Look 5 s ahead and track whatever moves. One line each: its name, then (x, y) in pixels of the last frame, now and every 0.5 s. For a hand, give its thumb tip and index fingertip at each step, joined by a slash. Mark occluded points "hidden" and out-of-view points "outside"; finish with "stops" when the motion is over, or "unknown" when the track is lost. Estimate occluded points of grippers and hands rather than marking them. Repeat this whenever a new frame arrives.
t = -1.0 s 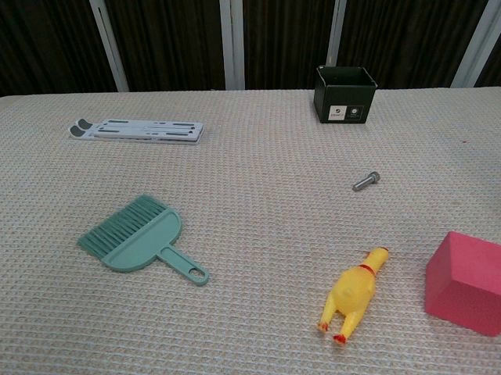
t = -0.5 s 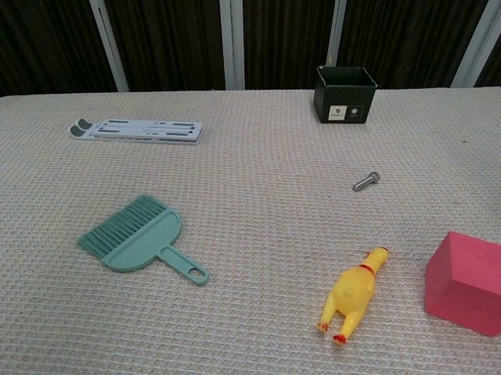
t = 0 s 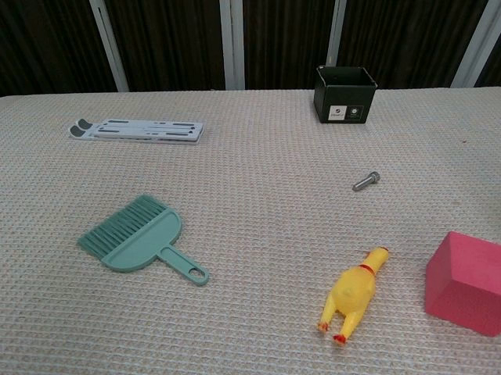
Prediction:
right robot hand: outside (496, 177)/(446, 109) (427, 169)/(387, 128) (392, 181)/(367, 152) (372, 182)/(359, 163) (365, 185)/(356, 167) (360, 189)/(354, 172) (359, 192)/(355, 176) (359, 192)/(357, 177) (358, 192)/(356, 180) (357, 189)/(355, 178)

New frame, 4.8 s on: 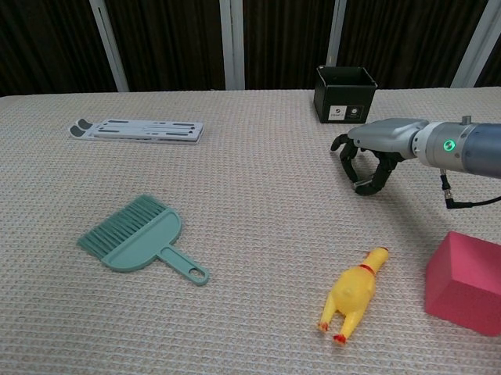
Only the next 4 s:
silver metal bolt: (366, 180) (365, 178) (364, 176) (367, 171) (374, 167) stops
right robot hand: (357, 191)/(355, 180) (356, 186)/(355, 175) (356, 180)/(355, 170) (361, 171)/(360, 162) (372, 164)/(372, 155) (376, 161)/(372, 154) (378, 163)/(366, 153) (419, 106)/(400, 56) outside

